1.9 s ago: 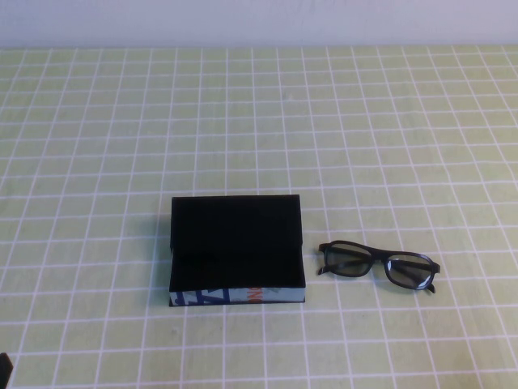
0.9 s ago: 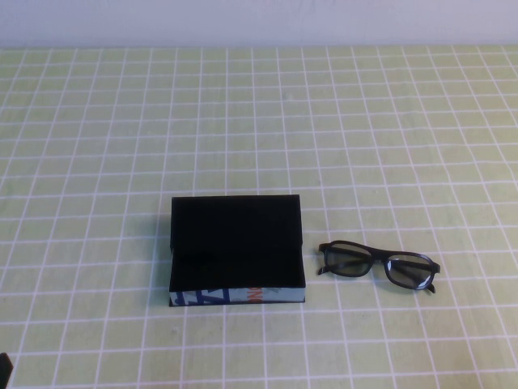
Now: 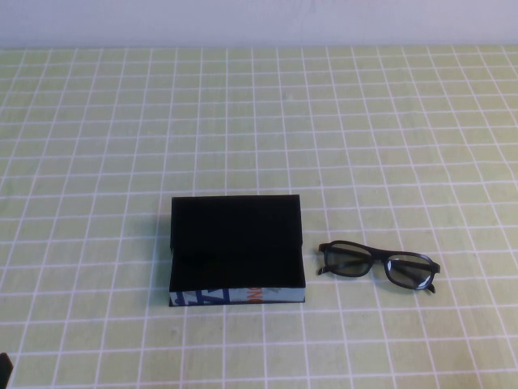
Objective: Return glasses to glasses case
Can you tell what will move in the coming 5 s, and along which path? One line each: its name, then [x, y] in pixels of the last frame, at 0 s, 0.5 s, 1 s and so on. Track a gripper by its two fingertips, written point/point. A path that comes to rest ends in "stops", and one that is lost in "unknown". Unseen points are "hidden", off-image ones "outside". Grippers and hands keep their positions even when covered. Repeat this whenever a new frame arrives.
robot's left gripper: [3, 365]/[3, 365] [2, 365]/[2, 365] outside outside outside outside outside outside outside outside outside
robot's right gripper: outside outside outside outside outside outside outside [462, 179]/[462, 179] [381, 234]/[390, 222] [369, 258]/[381, 240] [373, 262]/[376, 257]

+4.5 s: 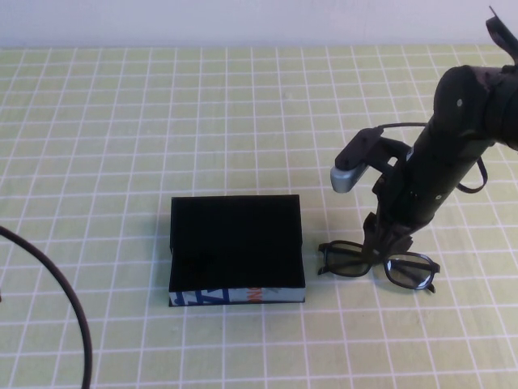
black-framed glasses: [379, 264] [380, 266] [334, 175] [253, 238] [238, 262] [239, 270] [238, 273] [238, 274] [238, 274] [238, 274] [236, 279]
robot's left gripper: outside outside outside outside outside outside [47, 273]/[47, 273] [188, 319]/[188, 319] [218, 324]/[218, 324] [219, 316]/[219, 317] [219, 313]/[219, 313]
robot's right gripper: [369, 258]/[381, 240] [373, 262]/[376, 257] [341, 173]/[342, 172] [229, 236]/[229, 235] [237, 264]/[237, 263] [237, 259]/[237, 254] [221, 189]/[222, 188] [268, 137]/[268, 137] [268, 158]/[268, 158] [280, 186]/[280, 186] [260, 205]/[260, 205]

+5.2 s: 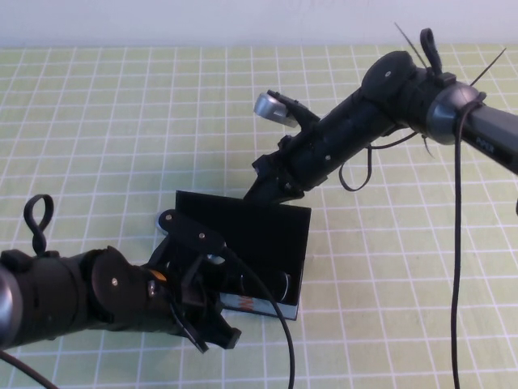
black glasses case: [236, 254] [232, 280] stops
robot's left gripper: [219, 310]/[219, 310] [219, 313]/[219, 313] [190, 349]/[190, 349] [100, 267]/[100, 267] outside [1, 328]/[1, 328] [45, 335]/[45, 335] [43, 322]/[43, 322] [42, 322]/[42, 322] [27, 329]/[27, 329] outside
robot's right gripper: [247, 209]/[247, 209] [213, 248]/[213, 248] [221, 248]/[221, 248] [222, 250]/[222, 250] [217, 186]/[217, 186] [289, 72]/[289, 72] [470, 170]/[470, 170] outside outside outside outside

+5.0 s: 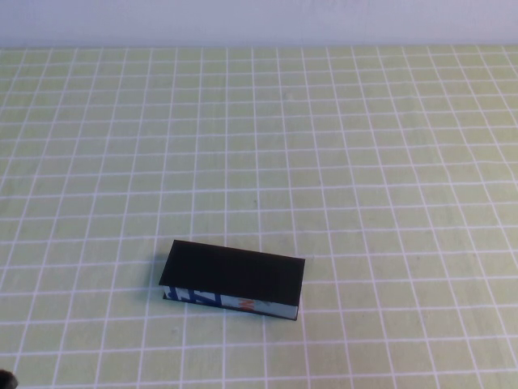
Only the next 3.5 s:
robot's left gripper: outside outside [3, 365]/[3, 365] stops

